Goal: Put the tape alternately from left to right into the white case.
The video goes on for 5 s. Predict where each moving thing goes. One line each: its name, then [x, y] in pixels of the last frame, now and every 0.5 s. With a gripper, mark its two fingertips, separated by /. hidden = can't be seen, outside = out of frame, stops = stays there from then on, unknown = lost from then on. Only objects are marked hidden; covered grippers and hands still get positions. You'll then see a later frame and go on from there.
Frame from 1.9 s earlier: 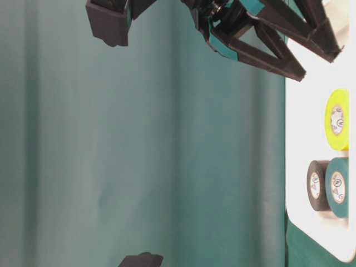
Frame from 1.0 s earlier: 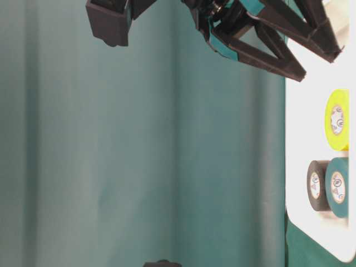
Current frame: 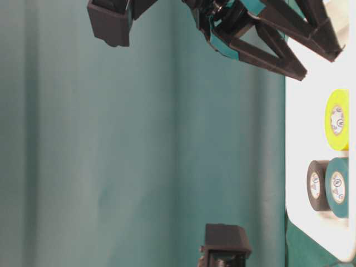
red tape roll: hidden hidden hidden hidden [303, 188] [286, 150] [289, 134] [303, 124] [317, 115] [319, 113] [319, 113]
left gripper: outside outside outside outside [321, 185]/[310, 184] [301, 140]/[294, 143] [301, 123]/[294, 127] [304, 121]/[298, 122] [307, 119]/[302, 118] [304, 133]/[299, 130] [307, 157]/[296, 152]
right gripper: [338, 56]/[305, 76] [338, 56]/[305, 76] [338, 56]/[305, 76] [338, 56]/[305, 76] [338, 56]/[305, 76] [339, 56]/[306, 76] [345, 55]/[311, 75] stops

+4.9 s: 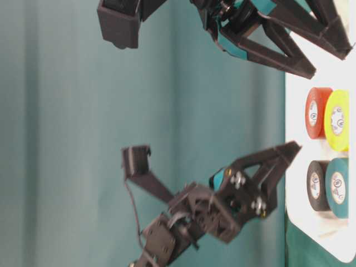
left gripper: [301, 146]/[295, 142] [329, 192]/[301, 185] [340, 226]/[329, 221] [345, 240]/[340, 235] stops
right gripper: [347, 55]/[313, 75] [347, 55]/[313, 75] [347, 55]/[313, 75] [353, 35]/[325, 59] outside outside outside outside outside outside outside

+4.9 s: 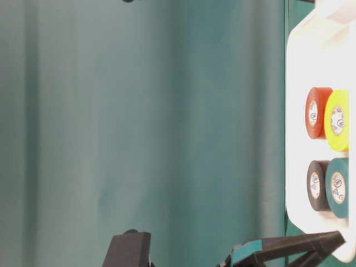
red tape roll: [319, 113] [319, 113] [319, 113] [319, 113] [319, 113] [319, 120] [319, 124] stops
white tape roll: [336, 3] [320, 24] [304, 45] [295, 58] [295, 59] [315, 63] [327, 66] stops
right gripper: outside outside outside [290, 59]/[284, 57] [291, 60]/[285, 58] [293, 60]/[286, 59] [294, 59]/[286, 58] [296, 51]/[279, 52] [308, 39]/[282, 47] [329, 25]/[298, 43] [349, 4]/[315, 31]

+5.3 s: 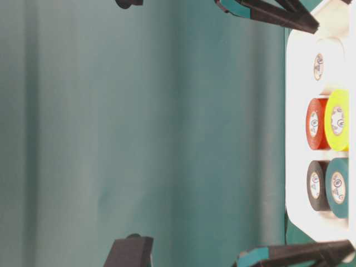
blue tape roll: hidden hidden hidden hidden hidden hidden hidden hidden hidden [322, 187] [309, 120]
left gripper: [354, 249]/[349, 243] outside outside outside outside outside outside outside outside [316, 187]/[306, 185] [305, 122]/[296, 124]

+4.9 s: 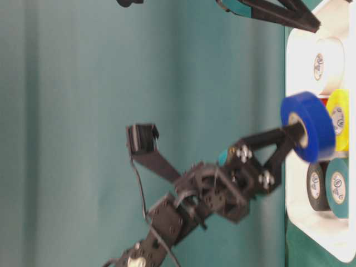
blue tape roll: [308, 127] [312, 98] [319, 76] [331, 66] [343, 55] stops
left gripper: [304, 129]/[295, 130] [309, 100]/[300, 103] [310, 85]/[301, 88] [306, 88]/[299, 88] [302, 92]/[296, 88] [312, 124]/[306, 119] [332, 174]/[309, 166] [345, 204]/[314, 192] [334, 232]/[304, 214] [309, 261]/[284, 238] outside
right gripper: [353, 0]/[319, 28] [353, 0]/[319, 28] [353, 0]/[319, 28] [353, 0]/[319, 28] [353, 0]/[319, 28] [353, 0]/[319, 28] [355, 0]/[322, 26] [355, 0]/[324, 24] [346, 0]/[315, 17] [329, 0]/[300, 6] outside

